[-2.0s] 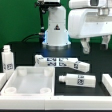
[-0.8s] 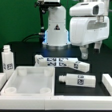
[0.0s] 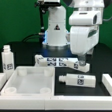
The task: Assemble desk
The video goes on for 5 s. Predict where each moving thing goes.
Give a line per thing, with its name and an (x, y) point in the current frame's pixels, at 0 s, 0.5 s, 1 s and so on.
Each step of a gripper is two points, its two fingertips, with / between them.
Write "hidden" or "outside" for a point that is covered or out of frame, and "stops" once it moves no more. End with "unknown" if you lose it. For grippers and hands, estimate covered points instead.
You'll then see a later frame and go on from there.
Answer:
white desk leg: (79, 81) (79, 81) (79, 79) (79, 77) (91, 57) (96, 58) (103, 52) (103, 53) (99, 55) (97, 58) (95, 61)
gripper: (83, 64)/(88, 59) (78, 80)/(83, 74) (78, 84)/(82, 78) (80, 79)/(82, 76) (89, 59)/(93, 58) (96, 58)/(101, 57) (101, 53)/(106, 52) (102, 54)/(107, 53) (99, 55)/(105, 54) (95, 59)/(101, 58) (92, 63)/(98, 62)

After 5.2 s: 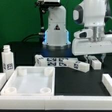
white desk leg: (77, 65) (77, 65) (77, 65) (77, 65) (78, 64) (79, 63) (79, 64) stops
gripper: (90, 63)/(100, 62) (82, 56)/(96, 54) (71, 61)/(84, 59) (70, 66)/(81, 63) (73, 64)/(79, 63) (74, 63)/(80, 62) (72, 62)/(81, 61) (64, 57)/(78, 55) (60, 57)/(74, 55) (54, 58)/(70, 54) (47, 61)/(65, 57)

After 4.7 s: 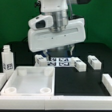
white desk top with four sockets: (31, 83) (31, 83) (31, 83) (31, 83) (31, 83) (31, 83) (32, 83) (43, 83) (61, 83) (62, 83) (62, 83)
gripper: (53, 58)/(69, 54) (44, 60)/(63, 56) (35, 62)/(55, 59) (18, 68)/(38, 66) (12, 73)/(32, 71) (7, 78)/(26, 76) (9, 82)/(28, 80) (18, 81)/(21, 81) (39, 81)/(41, 81) (40, 81)/(42, 81) (42, 77)/(44, 77)

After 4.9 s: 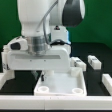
white desk top with four sockets: (61, 83) (67, 82) (67, 82) (68, 82) (65, 83) (66, 84) (69, 86) (70, 86) (70, 86) (70, 86) (75, 85)
gripper: (40, 80)/(41, 80) (49, 76)/(50, 76) (53, 74)/(54, 75) (51, 75)/(52, 75) (55, 74)/(56, 74) (61, 76)/(61, 76) (67, 77)/(67, 78) (67, 76)/(67, 79) (72, 75)/(71, 83) (71, 75)/(71, 83) (72, 78)/(72, 80)

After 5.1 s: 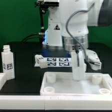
gripper: (75, 78)/(75, 79) (78, 78)/(78, 79) (79, 75)/(79, 76) (79, 66)/(88, 71) (81, 64)/(98, 66) (82, 62)/(100, 62) (96, 61)/outside (92, 59)/(109, 58) (90, 58)/(107, 57) (90, 59)/(107, 59) (95, 59)/(111, 60)

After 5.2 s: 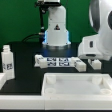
white desk leg: (95, 62) (95, 62) (95, 62) (96, 61) (97, 53) (100, 44) (105, 38) (106, 42) (102, 46) (100, 52) (100, 53)
gripper: (94, 60)/(111, 60) (90, 58)/(105, 59) (90, 61)/(105, 63) (93, 62)/(102, 63) (92, 52)/(99, 52) (95, 47)/(103, 47) (102, 34)/(111, 33) (97, 36)/(107, 34) (97, 34)/(107, 33) (94, 41)/(104, 41) (99, 48)/(109, 47)

